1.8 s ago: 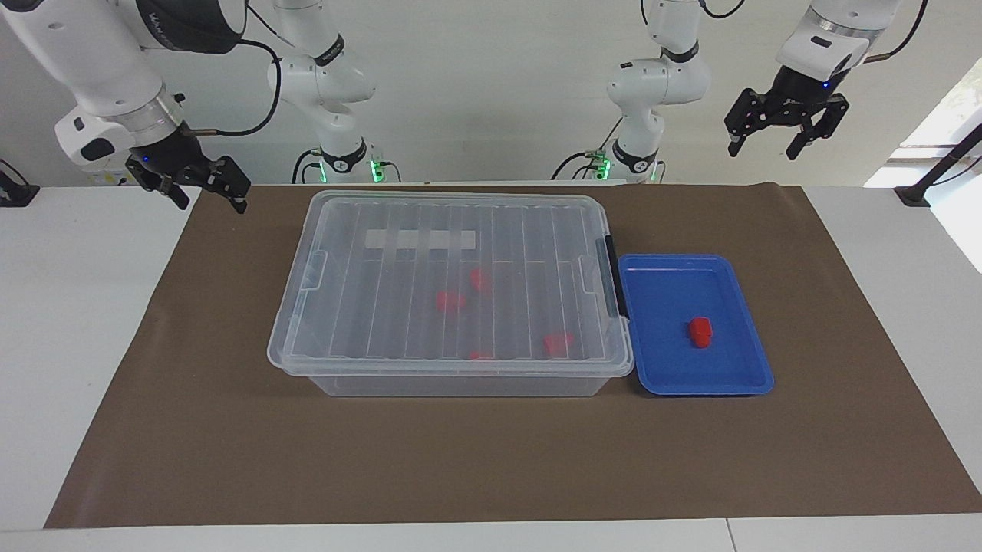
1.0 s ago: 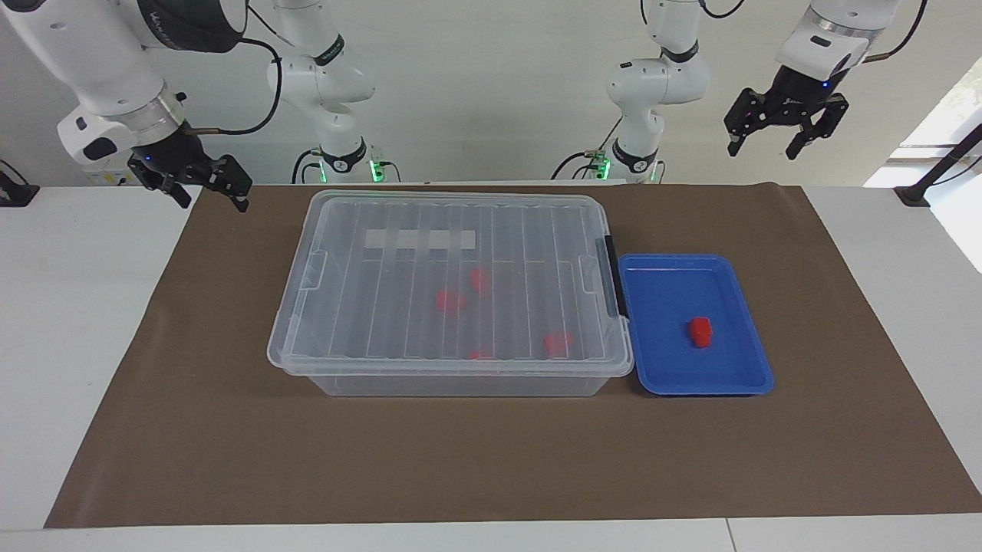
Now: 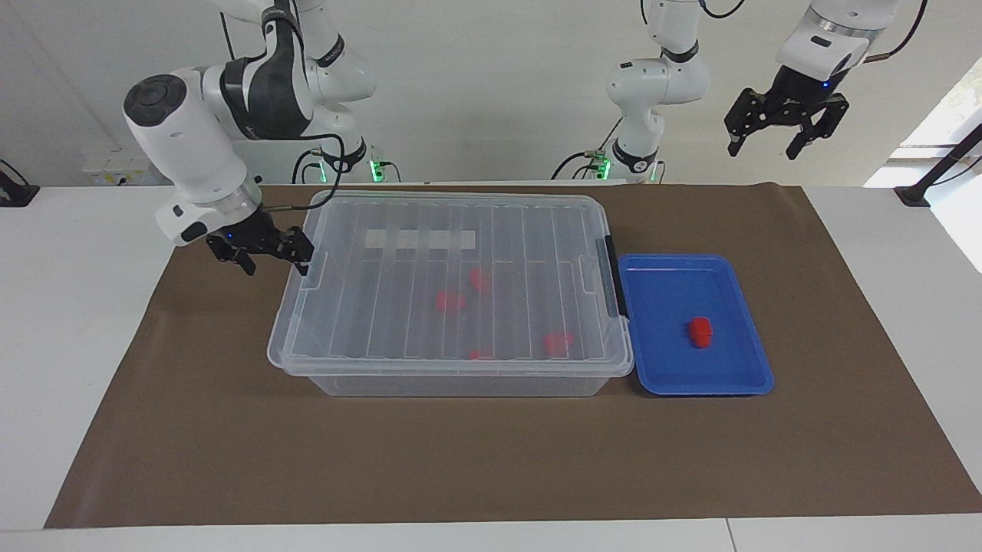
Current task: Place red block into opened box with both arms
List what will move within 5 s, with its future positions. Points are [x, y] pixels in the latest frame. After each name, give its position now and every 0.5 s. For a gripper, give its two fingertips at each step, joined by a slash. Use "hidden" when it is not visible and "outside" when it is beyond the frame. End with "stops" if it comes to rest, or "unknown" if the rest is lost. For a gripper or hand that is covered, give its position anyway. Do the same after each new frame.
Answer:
clear plastic box lid: [454, 279] [454, 279] [452, 279] [429, 278] [394, 277] [362, 275] [349, 274] [337, 274] stops
robot's left gripper: [737, 151]/[792, 153] [737, 151]/[792, 153] [737, 151]/[792, 153] [737, 151]/[792, 153] [733, 147]/[788, 149] [739, 142]/[792, 143] [727, 200]/[777, 200] [688, 275]/[733, 277] [679, 322]/[722, 324] [688, 328]/[728, 329] [693, 330]/[720, 331]
robot's right gripper: [254, 270]/[303, 271] [276, 284]/[323, 284] [255, 281]/[303, 280] [230, 281]/[278, 278] [196, 279]/[244, 275] [165, 273]/[213, 268] [152, 270]/[200, 264] [143, 267]/[192, 261] [140, 266]/[189, 261] [152, 256]/[203, 251] [181, 223]/[234, 222]

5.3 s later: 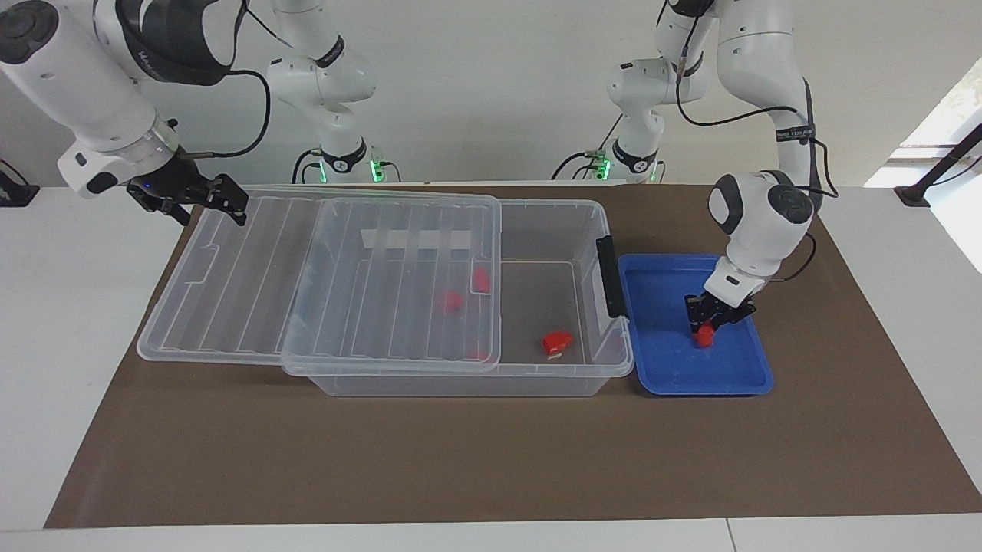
red block: [704, 333] [713, 286] [615, 256] [564, 274] [545, 292] stops
robot's left gripper: [699, 331]/[714, 331] [712, 287]/[729, 288] [608, 250]/[626, 250] [549, 274]/[565, 274] [535, 293]/[550, 293] [530, 294]/[560, 294] [542, 258]/[585, 257] [636, 219]/[685, 218] [707, 210]/[758, 209] [723, 211]/[775, 211] [724, 210]/[775, 210]
robot's right gripper: [188, 220]/[241, 220] [190, 221]/[243, 222] [190, 221]/[243, 221] [185, 216]/[239, 217] [184, 216]/[238, 217] [184, 216]/[238, 217] [184, 216]/[238, 217] [184, 216]/[238, 217] [184, 216]/[238, 217] [174, 228]/[220, 229] [159, 256]/[160, 256]

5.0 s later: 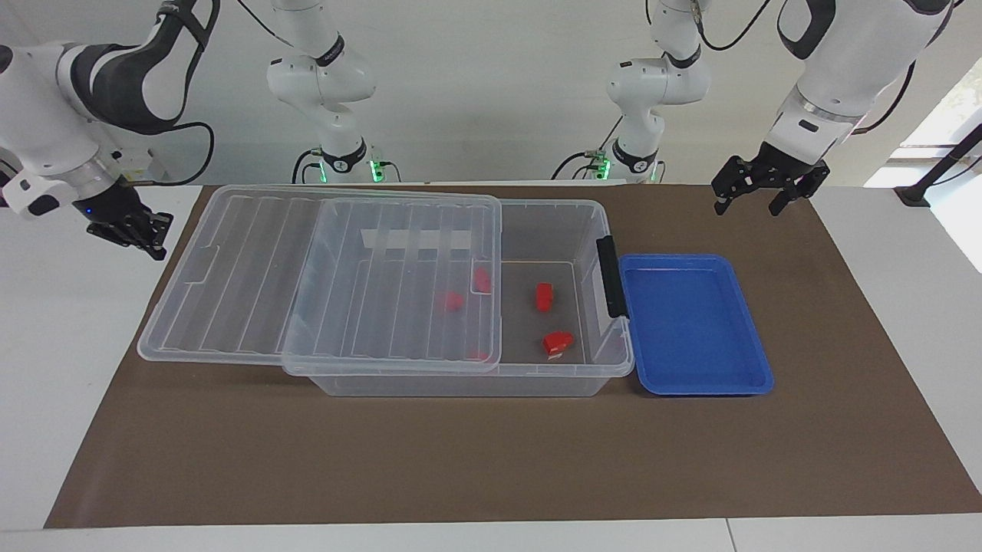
clear plastic box lid: [334, 274] [334, 274] [342, 276] [372, 277] [408, 279] [432, 279] [445, 279] stops
robot's right gripper: [158, 255]/[160, 255] [169, 265]/[169, 265] [181, 271]/[181, 271] [210, 277]/[210, 277] [242, 284]/[243, 284] [271, 288]/[272, 288] [279, 288]/[279, 288] [281, 288]/[282, 288] [281, 287]/[281, 287] [252, 251]/[257, 251] [218, 221]/[260, 226]

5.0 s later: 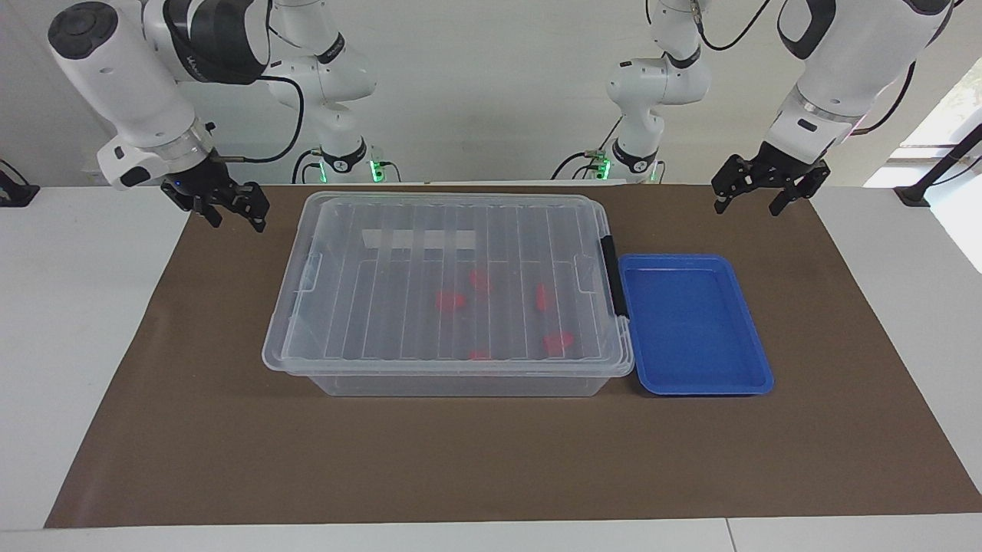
robot's right gripper: [219, 223]/[259, 227] [214, 207]/[266, 211] [195, 213]/[246, 220] stops

